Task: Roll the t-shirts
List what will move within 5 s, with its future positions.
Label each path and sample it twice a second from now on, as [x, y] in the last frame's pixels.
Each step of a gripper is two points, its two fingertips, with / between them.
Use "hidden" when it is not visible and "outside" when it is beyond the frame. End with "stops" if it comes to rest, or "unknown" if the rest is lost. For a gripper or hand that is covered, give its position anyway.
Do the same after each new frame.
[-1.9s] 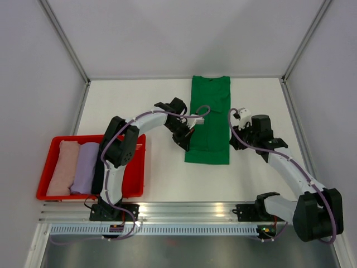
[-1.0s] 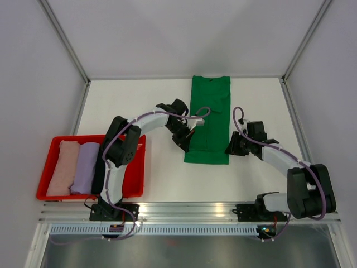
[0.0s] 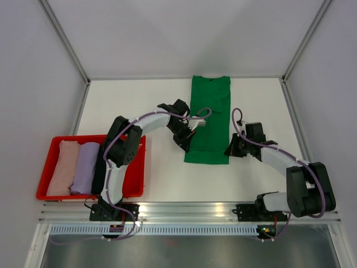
green t-shirt: [209, 121] [210, 121] [210, 121] [210, 121] [210, 121] [209, 122] [209, 124] [207, 125] [207, 126] [206, 129] [205, 131]
robot's left gripper: [188, 152]/[188, 152] [189, 151]/[189, 151] [187, 147]/[188, 149] [194, 157]/[194, 164] [191, 157]/[190, 165] [191, 161]/[190, 163] [190, 163]/[190, 163] [185, 164]/[185, 164] [186, 163]/[186, 163] [184, 165]/[184, 165] [181, 166]/[181, 166]
robot's right gripper: [225, 153]/[225, 153] [229, 154]/[229, 154] [229, 156]/[229, 156] [231, 150]/[235, 151] [233, 148]/[237, 149] [232, 137]/[236, 138] [233, 140]/[239, 138] [224, 173]/[225, 165] [220, 175]/[220, 166] [219, 172]/[219, 172] [218, 173]/[218, 173]

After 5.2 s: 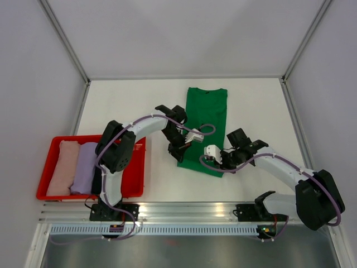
robot's left gripper: [182, 162]/[182, 162] [181, 162]/[181, 162] [179, 156]/[180, 159] [177, 142]/[177, 148] [188, 151]/[188, 157] [187, 154]/[188, 159] [187, 154]/[188, 159] [186, 154]/[187, 158] [187, 147]/[187, 154] [186, 158]/[184, 167] [184, 161]/[184, 161]
robot's right gripper: [218, 171]/[218, 171] [217, 165]/[217, 165] [218, 163]/[218, 163] [218, 162]/[218, 162] [219, 160]/[220, 159] [223, 153]/[224, 151] [218, 146]/[218, 146] [218, 157]/[218, 157] [218, 161]/[218, 161] [217, 161]/[217, 161] [218, 155]/[218, 155]

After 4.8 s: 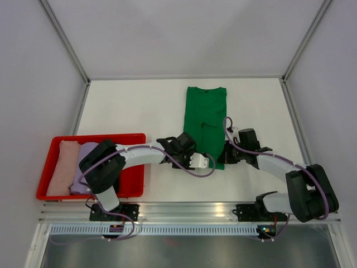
green t-shirt: [205, 128] [204, 129] [202, 132] [202, 133] [200, 135] [197, 138] [197, 138] [198, 137] stops
robot's left gripper: [184, 159]/[183, 166] [184, 160]/[184, 160] [180, 163]/[180, 163] [178, 165]/[178, 165] [176, 167]/[176, 167] [172, 172]/[172, 172] [172, 164]/[172, 165] [169, 160]/[169, 161] [175, 152]/[175, 157] [178, 155]/[180, 159] [178, 154]/[180, 159]
robot's right gripper: [217, 160]/[217, 160] [218, 141]/[220, 139] [219, 163]/[222, 153] [213, 181]/[213, 171] [214, 175]/[214, 175] [214, 176]/[214, 176] [214, 168]/[214, 168] [217, 165]/[217, 165] [217, 162]/[217, 162] [219, 156]/[221, 153] [213, 156]/[213, 156]

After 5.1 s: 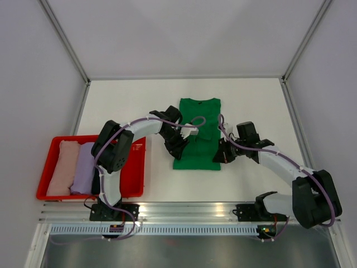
green t-shirt: [199, 135] [199, 135] [199, 135] [198, 136] [197, 137] [197, 138] [196, 138] [195, 139] [195, 143] [195, 140] [196, 137]
robot's left gripper: [178, 154]/[180, 159] [177, 151]/[180, 156] [182, 154]/[181, 166] [182, 158]/[180, 171] [182, 163]/[182, 163] [180, 167]/[180, 167] [178, 167]/[178, 167] [177, 168]/[177, 168] [175, 164]/[174, 167] [172, 163]/[172, 163] [175, 160]/[175, 160]
robot's right gripper: [213, 160]/[213, 160] [213, 164]/[213, 164] [213, 163]/[213, 163] [213, 162]/[213, 162] [216, 153]/[218, 152] [222, 158]/[224, 153] [212, 176]/[212, 169] [211, 174]/[211, 174] [212, 171]/[212, 171] [214, 161]/[214, 161] [214, 155]/[216, 152]

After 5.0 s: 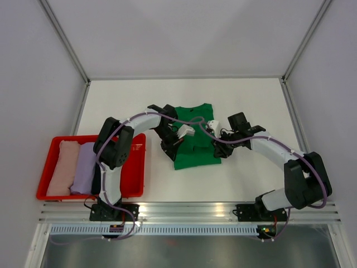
robot's left gripper: [175, 160]/[175, 160] [174, 157]/[174, 157] [174, 155]/[174, 155] [172, 140]/[175, 147] [178, 148]/[179, 160] [183, 151]/[182, 167] [182, 152]/[181, 163] [183, 158]/[183, 158] [179, 159]/[179, 159] stops
robot's right gripper: [214, 156]/[216, 153] [213, 149]/[214, 147] [215, 147]/[215, 147] [216, 148]/[216, 148] [217, 147]/[217, 147] [217, 147]/[217, 147] [218, 146]/[218, 146] [221, 138]/[226, 136] [224, 142]/[229, 135] [213, 163]/[214, 154] [213, 165]/[213, 157]

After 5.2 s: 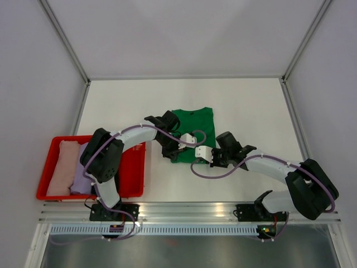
green t-shirt: [194, 137] [193, 145] [193, 143] [194, 141] [193, 144] [193, 147] [196, 146] stops
robot's left gripper: [176, 160]/[176, 160] [172, 167]/[172, 167] [171, 160]/[171, 163] [173, 151]/[174, 158] [175, 160]/[175, 160] [172, 163]/[172, 163] [175, 160]/[175, 160] [175, 156]/[175, 159] [174, 157]/[174, 161] [174, 160]/[174, 162] [175, 166]/[175, 166]
robot's right gripper: [213, 162]/[213, 161] [212, 167]/[212, 167] [213, 160]/[213, 160] [213, 154]/[213, 154] [214, 158]/[214, 158] [210, 162]/[210, 162] [219, 158]/[221, 158] [223, 134]/[228, 131] [221, 130]/[230, 128] [213, 155]/[221, 155] [216, 163]/[216, 163]

